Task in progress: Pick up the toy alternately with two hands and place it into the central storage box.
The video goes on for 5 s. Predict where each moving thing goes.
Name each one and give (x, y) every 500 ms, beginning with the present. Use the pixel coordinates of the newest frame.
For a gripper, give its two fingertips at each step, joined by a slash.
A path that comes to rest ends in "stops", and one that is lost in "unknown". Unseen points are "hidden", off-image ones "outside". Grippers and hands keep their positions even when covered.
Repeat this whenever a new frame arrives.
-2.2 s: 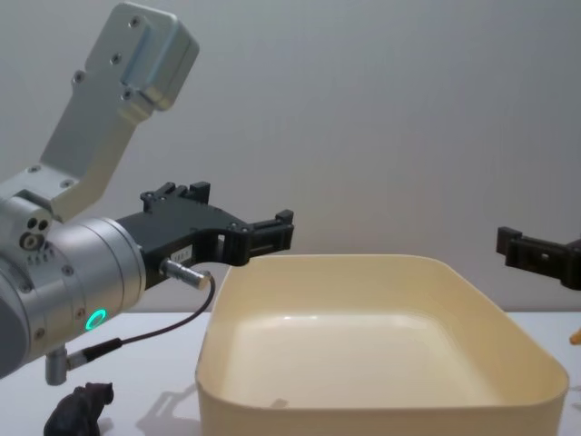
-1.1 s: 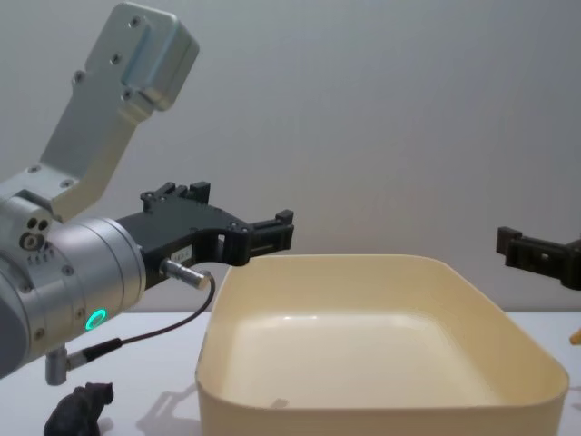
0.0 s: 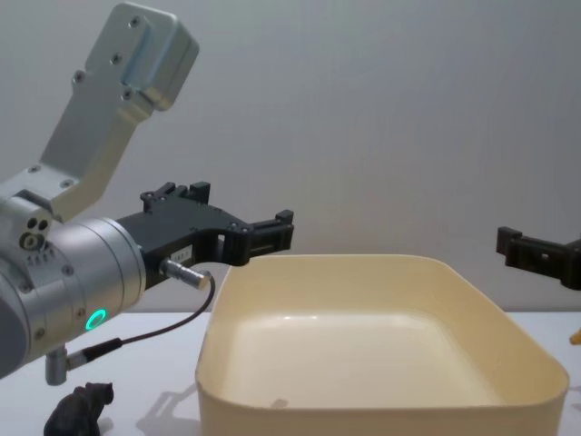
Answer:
right gripper: (503, 241)/(579, 217) (503, 241)/(579, 217) (503, 241)/(579, 217) (503, 241)/(579, 217) (512, 249)/(579, 225) (533, 291)/(579, 263) outside outside outside outside outside

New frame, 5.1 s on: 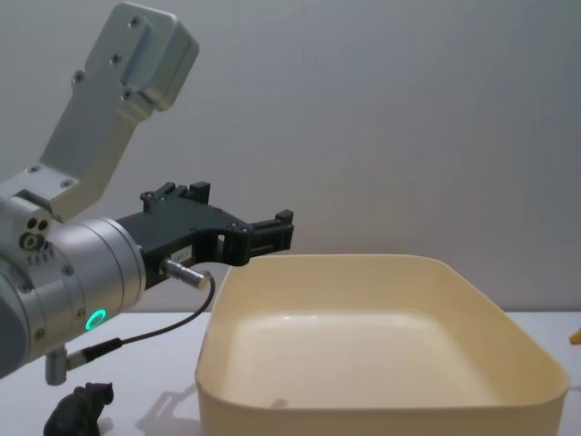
yellow toy sheep: (578, 339) (578, 339) (578, 302) (559, 223) (473, 189) (433, 261) (393, 332) (369, 375) stops
right gripper: outside outside outside (553, 219)/(579, 211) (464, 180)/(495, 172) (467, 193)/(514, 180) (471, 206)/(534, 189) (512, 223)/(563, 203) outside outside outside

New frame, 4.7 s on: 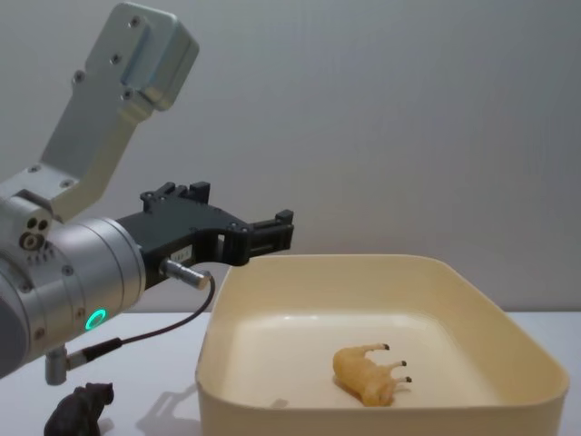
orange toy tiger: hidden hidden hidden hidden hidden hidden (567, 231) (507, 274) (447, 316) (408, 342) (402, 344)
right gripper: outside outside outside outside outside outside outside outside outside (401, 228)/(438, 210) (421, 241)/(470, 218)

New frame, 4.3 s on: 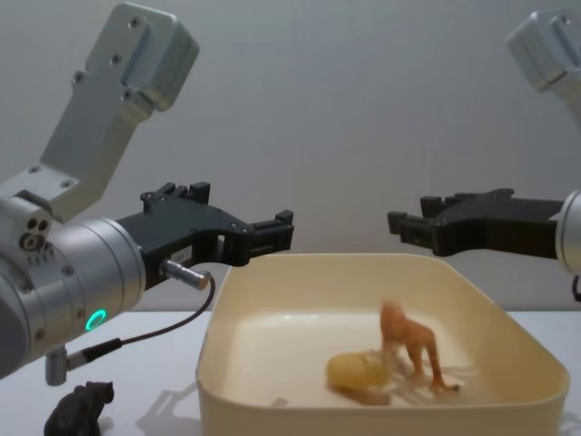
yellow toy sheep: (360, 372) (359, 376) (358, 380) (358, 383) stops
orange toy tiger: (410, 342) (405, 343) (399, 345) (394, 346) stops
black toy panther: (77, 415) (77, 415) (77, 415) (77, 415) (77, 415) (77, 415) (77, 415) (77, 415) (78, 415) (82, 393) (109, 346)
left gripper: (286, 223)/(202, 193) (280, 226)/(195, 196) (274, 229)/(189, 199) (254, 237)/(167, 209) (186, 276)/(89, 252) (151, 341)/(52, 313) (116, 405)/(15, 374) (110, 427)/(10, 401) (85, 434)/(27, 414) (87, 407)/(48, 389) (111, 354)/(85, 339)
right gripper: (393, 223)/(426, 207) (413, 236)/(457, 215) (433, 248)/(489, 222) (452, 259)/(516, 229) (462, 262)/(526, 231) stops

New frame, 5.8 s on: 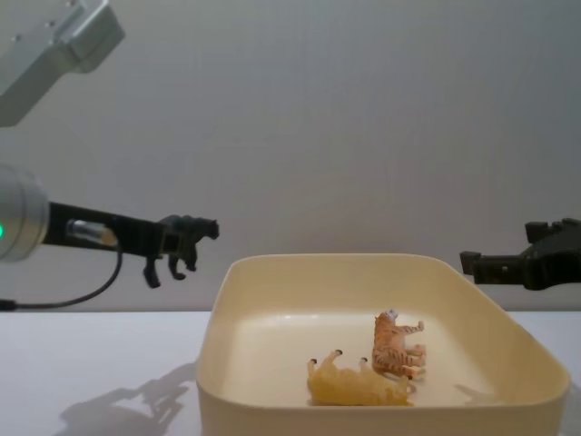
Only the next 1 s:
black toy panther: (177, 243) (215, 248) (254, 254)
left gripper: (176, 242)/(163, 234) (219, 233)/(202, 224) (263, 224)/(241, 213)

